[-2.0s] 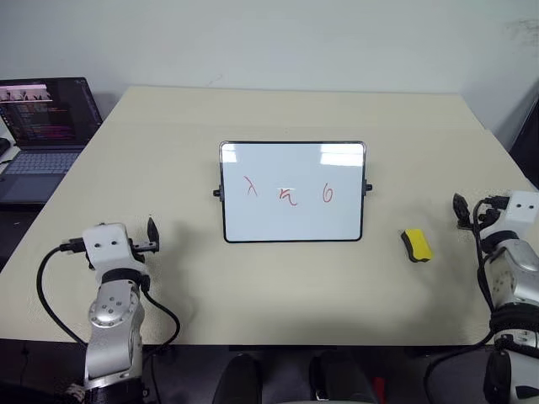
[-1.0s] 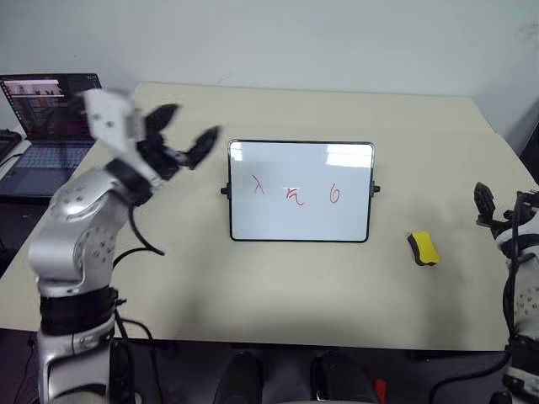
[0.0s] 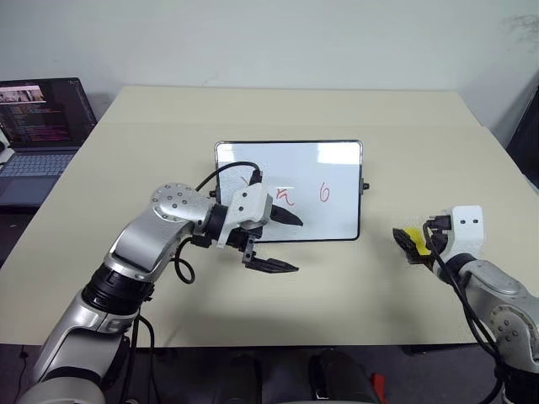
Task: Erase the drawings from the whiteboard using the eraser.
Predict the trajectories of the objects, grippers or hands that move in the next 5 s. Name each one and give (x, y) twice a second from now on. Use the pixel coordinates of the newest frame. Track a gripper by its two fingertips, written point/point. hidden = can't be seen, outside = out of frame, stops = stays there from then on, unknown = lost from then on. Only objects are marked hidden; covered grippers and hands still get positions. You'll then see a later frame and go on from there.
yellow and black eraser: (414, 243) (413, 242) (413, 242) (414, 241) (413, 240) (409, 237) (344, 211) (262, 189) (246, 172) (250, 191) (252, 168)
left gripper: (303, 225)/(299, 269) (307, 227)/(302, 272) (310, 226)/(306, 271) (311, 223)/(307, 268) (304, 227)/(305, 271) (281, 223)/(291, 263) (239, 217)/(257, 248) (192, 211)/(220, 233) (201, 204)/(227, 228) (202, 207)/(227, 231) (200, 211)/(226, 235)
right gripper: (392, 228)/(429, 226) (394, 228)/(428, 226) (392, 231)/(426, 225) (400, 230)/(421, 226) (398, 229)/(420, 226) (396, 223)/(416, 226) (330, 204)/(346, 198) (247, 194)/(258, 173) (235, 177)/(244, 157) (240, 198)/(245, 177) (238, 174)/(243, 155)

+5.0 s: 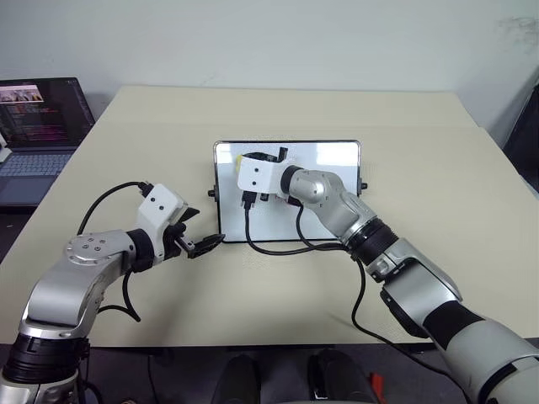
yellow and black eraser: (252, 168) (253, 183) (251, 181) (252, 181) (255, 176) (262, 194) (259, 178) (255, 179) (254, 184) (309, 207) (309, 223)
left gripper: (200, 211)/(226, 235) (203, 211)/(228, 235) (205, 212)/(230, 236) (208, 213)/(233, 237) (211, 215)/(235, 238) (212, 212)/(237, 237) (213, 212)/(238, 237) (216, 212)/(240, 237) (218, 212)/(243, 237) (233, 210)/(254, 239) (239, 203)/(260, 231)
right gripper: (238, 174)/(243, 155) (241, 194)/(240, 173) (238, 191)/(237, 171) (239, 190)/(239, 170) (241, 185)/(243, 165) (248, 205)/(248, 185) (246, 187)/(246, 167) (243, 189)/(242, 168) (243, 194)/(242, 174) (290, 209)/(303, 192) (293, 225)/(305, 207)

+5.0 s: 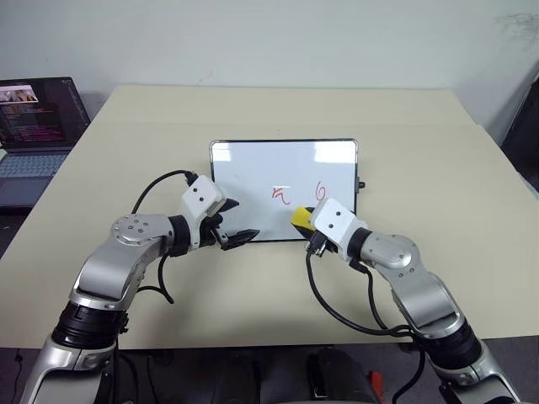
yellow and black eraser: (309, 223) (307, 205) (280, 186) (289, 186) (293, 205) (294, 199) (301, 183) (299, 189) (301, 187) (361, 231) (339, 191)
left gripper: (239, 203)/(260, 231) (240, 205)/(261, 231) (241, 212)/(260, 239) (239, 219)/(258, 247) (241, 220)/(259, 248) (242, 220)/(260, 248) (243, 221)/(261, 249) (246, 221)/(263, 250) (252, 220)/(269, 249) (271, 208)/(287, 242) (273, 204)/(290, 235)
right gripper: (293, 225)/(305, 207) (291, 206)/(303, 189) (269, 190)/(279, 172) (277, 192)/(285, 172) (283, 212)/(289, 192) (283, 206)/(288, 186) (288, 189)/(293, 170) (286, 194)/(294, 175) (282, 188)/(299, 173) (343, 229)/(360, 218) (325, 191)/(340, 176)

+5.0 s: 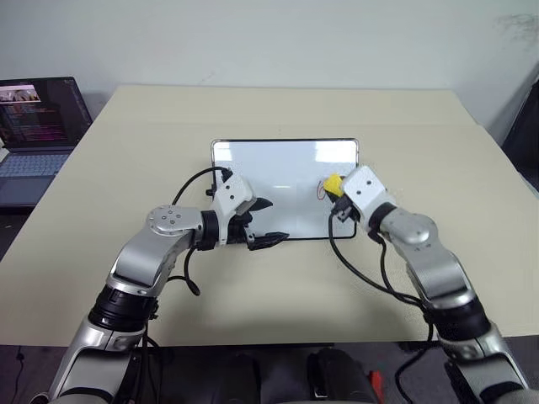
yellow and black eraser: (339, 191) (327, 205) (332, 188) (336, 198) (333, 206) (337, 185) (331, 195) (325, 206) (377, 219) (409, 238) (406, 240)
left gripper: (273, 204)/(290, 235) (272, 210)/(288, 241) (273, 210)/(290, 241) (275, 211)/(291, 242) (274, 215)/(291, 245) (274, 216)/(291, 246) (275, 216)/(292, 247) (275, 217)/(292, 248) (314, 217)/(324, 255) (355, 221)/(358, 262) (344, 212)/(353, 249)
right gripper: (325, 191)/(340, 176) (315, 207)/(328, 190) (321, 191)/(333, 173) (324, 202)/(335, 184) (321, 211)/(331, 193) (326, 188)/(338, 170) (319, 199)/(331, 181) (313, 210)/(324, 192) (361, 214)/(381, 205) (392, 227)/(416, 221) (387, 221)/(418, 213)

